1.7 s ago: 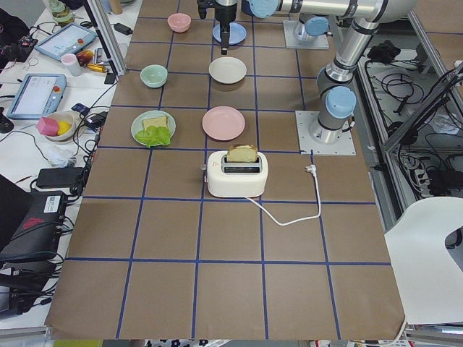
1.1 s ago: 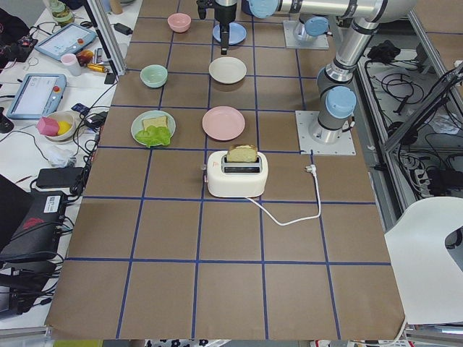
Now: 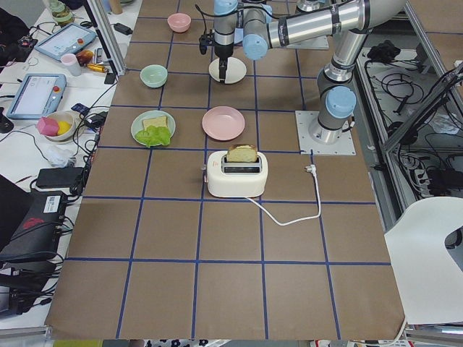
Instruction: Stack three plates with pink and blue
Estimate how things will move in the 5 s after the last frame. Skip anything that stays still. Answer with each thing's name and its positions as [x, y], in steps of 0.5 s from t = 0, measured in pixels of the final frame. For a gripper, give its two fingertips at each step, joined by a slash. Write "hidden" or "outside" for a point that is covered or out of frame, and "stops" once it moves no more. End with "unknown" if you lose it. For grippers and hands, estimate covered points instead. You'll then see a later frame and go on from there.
pink plate: [224, 123] [224, 123] [224, 123] [224, 123] [224, 123] [223, 123] [222, 120] [220, 117] [216, 104] [213, 86] [219, 76]
blue plate: [229, 33] [229, 33] [229, 33] [229, 33] [230, 33] [230, 32] [227, 26] [225, 21] stops
robot's left gripper: [222, 83]/[224, 70] [223, 98]/[225, 87] [224, 104]/[226, 95] [223, 109]/[225, 103] [224, 111]/[225, 105] [225, 110]/[226, 106] [225, 109]/[226, 108] [226, 106]/[226, 105] [223, 93]/[223, 92] [223, 75]/[223, 75] [229, 64]/[230, 64]
robot's right gripper: outside [230, 16]/[231, 10] [231, 25]/[231, 19] [231, 28]/[232, 24] [232, 28]/[232, 28] [232, 24]/[232, 23] [228, 14]/[228, 14] [226, 12]/[226, 12] stops

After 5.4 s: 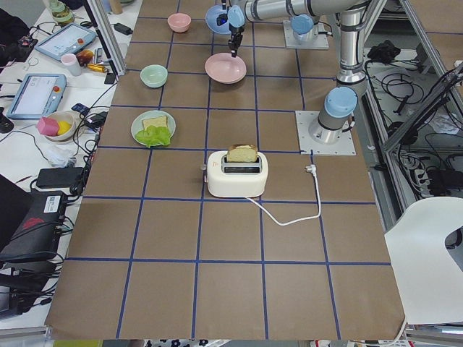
blue plate: [222, 20] [223, 20] [223, 20] [224, 21] [224, 21] [224, 22] [224, 22] [224, 23] [224, 28] [223, 33] [223, 40]
robot's left gripper: [234, 58]/[234, 58] [236, 57]/[236, 56] [236, 57]/[236, 57] [234, 57]/[235, 56] [235, 56]/[235, 56] [235, 58]/[235, 58] [234, 58]/[236, 55] [231, 49]/[235, 45] [220, 42]/[226, 37] [207, 42]/[214, 35] [202, 43]/[209, 34]
robot's right gripper: [225, 11]/[225, 11] [226, 11]/[226, 11] [226, 12]/[226, 11] [226, 12]/[226, 12] [226, 12]/[226, 12] [226, 13]/[226, 12] [226, 12]/[227, 12] [228, 15]/[228, 15] [230, 23]/[230, 23] [228, 24]/[229, 24] [227, 31]/[227, 30]

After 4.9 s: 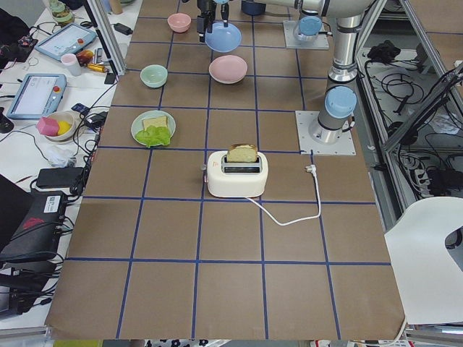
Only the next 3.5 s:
blue plate: [223, 37] [224, 47] [225, 58] [225, 62] [226, 66] stops
robot's left gripper: [203, 43]/[209, 34] [202, 43]/[208, 33] [204, 45]/[208, 32] [208, 50]/[214, 36] [215, 53]/[220, 39] [214, 54]/[220, 40] [215, 54]/[218, 39] [214, 53]/[216, 39]
robot's right gripper: [227, 28]/[227, 28] [229, 38]/[229, 38] [231, 48]/[231, 47] [231, 52]/[231, 51] [226, 52]/[227, 50] [214, 39]/[216, 33] [209, 9]/outside outside

